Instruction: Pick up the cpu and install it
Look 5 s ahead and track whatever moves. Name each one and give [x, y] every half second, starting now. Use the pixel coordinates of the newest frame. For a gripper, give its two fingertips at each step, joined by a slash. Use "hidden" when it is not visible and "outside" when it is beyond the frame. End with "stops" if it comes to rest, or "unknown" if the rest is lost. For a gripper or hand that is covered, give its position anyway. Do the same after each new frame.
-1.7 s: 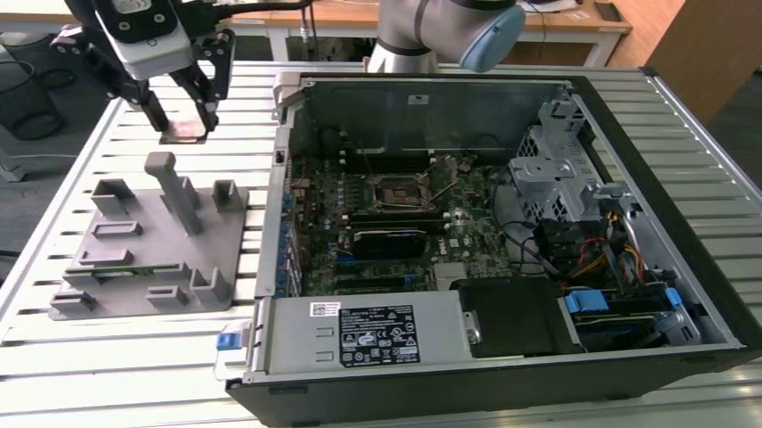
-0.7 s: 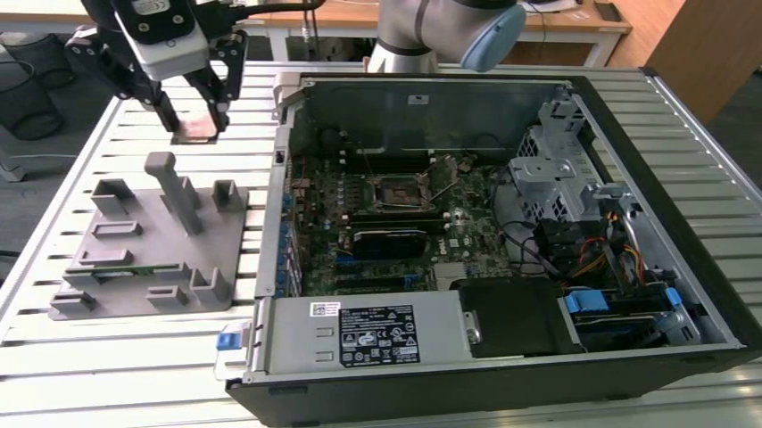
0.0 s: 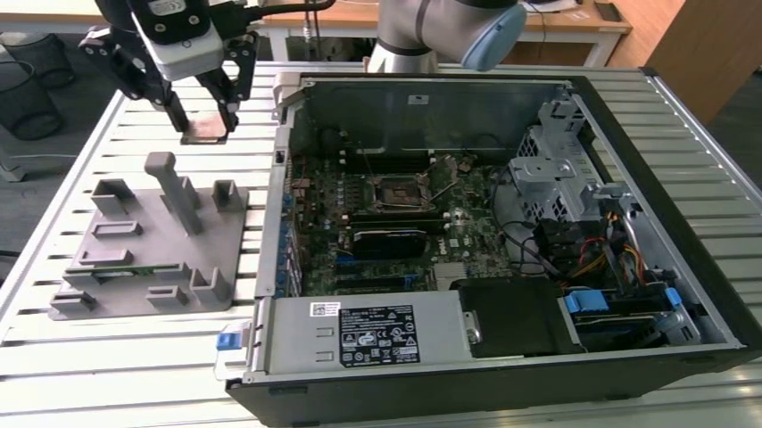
square silver CPU: [205, 130] [210, 130] [215, 130] [218, 130] [222, 130] [226, 130] [230, 130] [233, 130] [237, 130] [240, 130] [244, 130]
gripper: [233, 135]/[190, 135] [238, 136]/[195, 136] [241, 136]/[199, 136] [245, 136]/[202, 136] [248, 136]/[206, 136] [252, 136]/[210, 136] [256, 136]/[214, 136] [260, 136]/[218, 136] [263, 136]/[221, 136] [267, 136]/[225, 136] [271, 136]/[229, 136]

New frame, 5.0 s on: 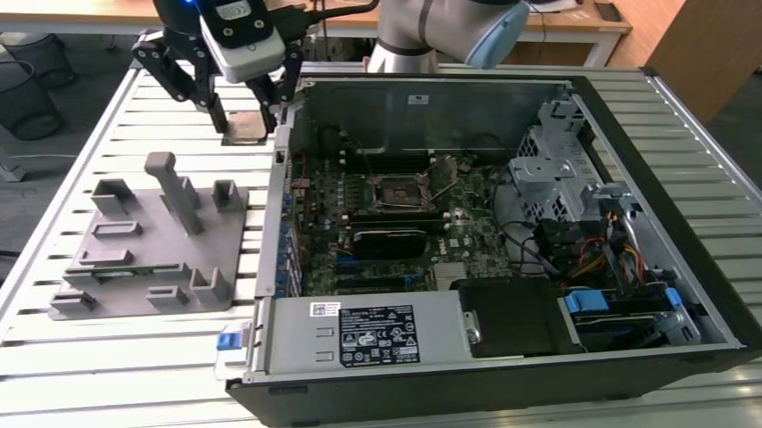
square silver CPU: [244, 130] [251, 130] [258, 129] [264, 129] [271, 128] [282, 126] [293, 123] [303, 120] [312, 117] [321, 115] [331, 114]
gripper: [271, 136]/[229, 136] [277, 136]/[235, 136] [284, 136]/[242, 136] [289, 136]/[248, 136] [297, 136]/[256, 136] [307, 134]/[266, 134] [320, 129]/[280, 129] [328, 126]/[289, 126] [335, 123]/[297, 123] [344, 121]/[306, 121] [353, 120]/[316, 120]

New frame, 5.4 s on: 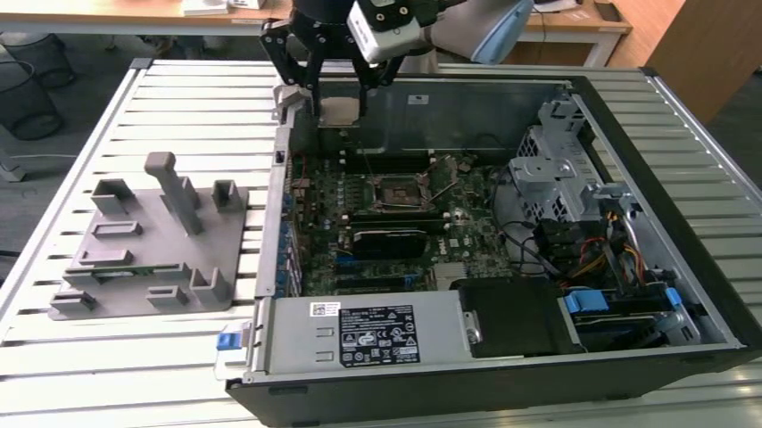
square silver CPU: [338, 113] [347, 111] [356, 111] [365, 110] [374, 109] [380, 109] [385, 109] stops
gripper: [361, 119]/[323, 119] [368, 117]/[331, 117] [377, 116]/[339, 116] [387, 116]/[350, 116] [393, 116]/[356, 115] [399, 115]/[362, 115] [404, 115]/[368, 115] stops

